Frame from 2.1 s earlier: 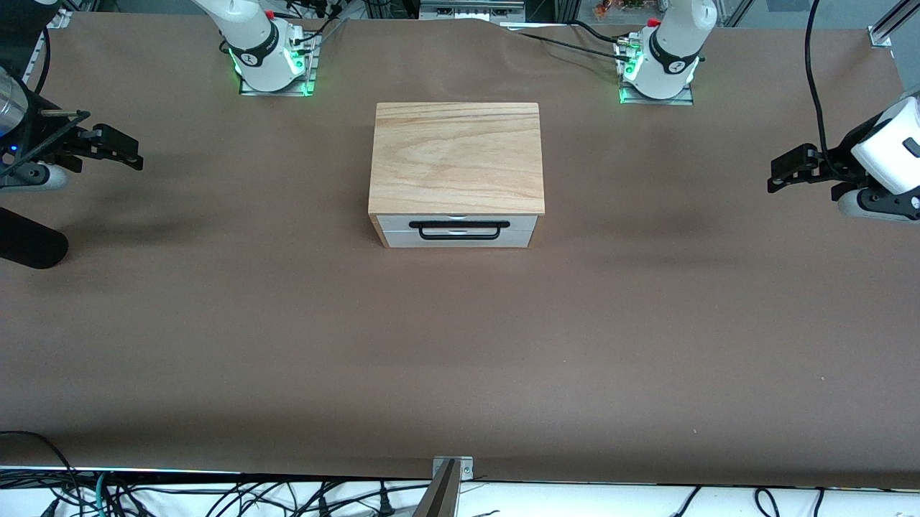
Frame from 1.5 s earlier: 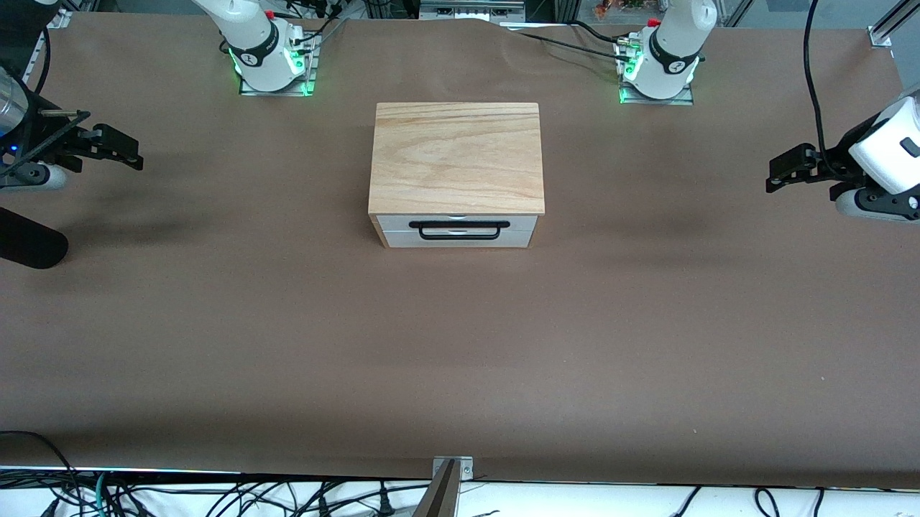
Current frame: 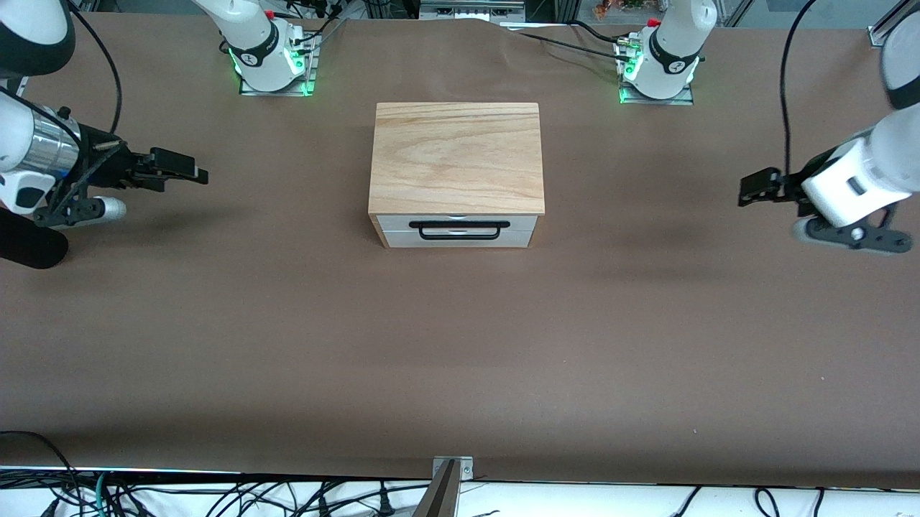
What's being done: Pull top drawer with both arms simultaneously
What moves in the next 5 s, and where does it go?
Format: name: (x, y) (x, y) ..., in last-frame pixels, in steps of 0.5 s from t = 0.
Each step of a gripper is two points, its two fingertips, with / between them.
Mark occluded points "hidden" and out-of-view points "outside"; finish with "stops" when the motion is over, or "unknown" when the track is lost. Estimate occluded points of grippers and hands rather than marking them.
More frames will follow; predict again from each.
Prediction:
wooden drawer with white front and black handle: (457, 171) (457, 171) (457, 171) (457, 171) (457, 171) (457, 171) (457, 171) (457, 172) (457, 185) (457, 213) (456, 238)
robot's left gripper: (740, 200)/(794, 210) (645, 224)/(678, 235) (580, 252)/(597, 264) (521, 251)/(530, 266) (505, 232)/(510, 252) (499, 226)/(502, 245) (491, 229)/(493, 238) (488, 231)/(489, 235) (490, 243)/(491, 247) (491, 275)/(492, 278) (490, 304)/(490, 307)
robot's right gripper: (166, 186)/(205, 179) (244, 214)/(264, 201) (351, 240)/(360, 227) (410, 251)/(413, 237) (430, 240)/(432, 230) (433, 233)/(434, 229) (432, 233)/(433, 229) (432, 233)/(433, 229) (434, 245)/(434, 242) (433, 277)/(434, 274) (431, 303)/(432, 301)

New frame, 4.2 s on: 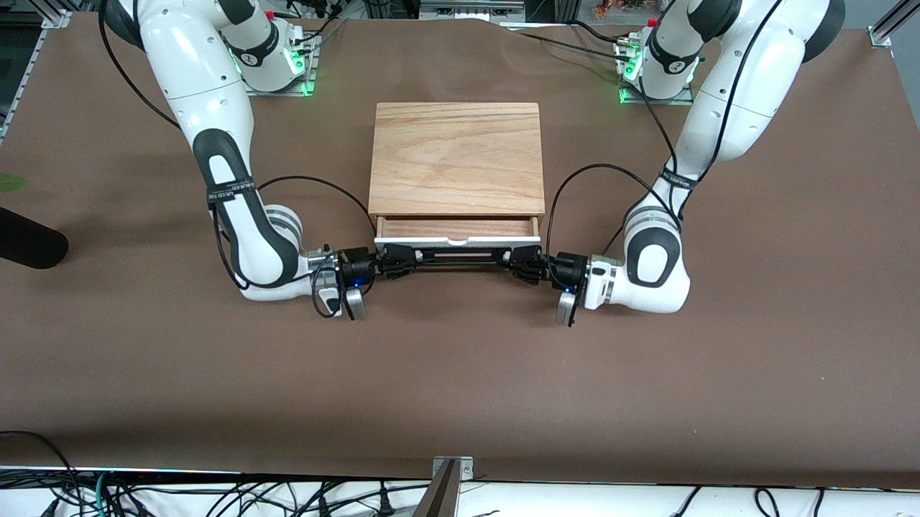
wooden drawer with white front and black handle: (457, 195) (457, 227) (456, 245) stops
robot's left gripper: (491, 254)/(491, 258) (491, 290)/(492, 293) (489, 308)/(490, 311) (496, 315)/(497, 320) (512, 325)/(517, 336) (542, 315)/(557, 332) (643, 300)/(677, 328) (750, 293)/(807, 324) (814, 256)/(888, 284) (803, 212)/(870, 214) (783, 195)/(843, 197)
robot's right gripper: (434, 257)/(434, 253) (433, 291)/(434, 288) (431, 307)/(432, 304) (429, 309)/(431, 301) (397, 310)/(407, 291) (354, 311)/(374, 287) (257, 289)/(291, 260) (134, 258)/(183, 232) (94, 208)/(147, 192) (103, 173)/(156, 167) (94, 170)/(148, 165)

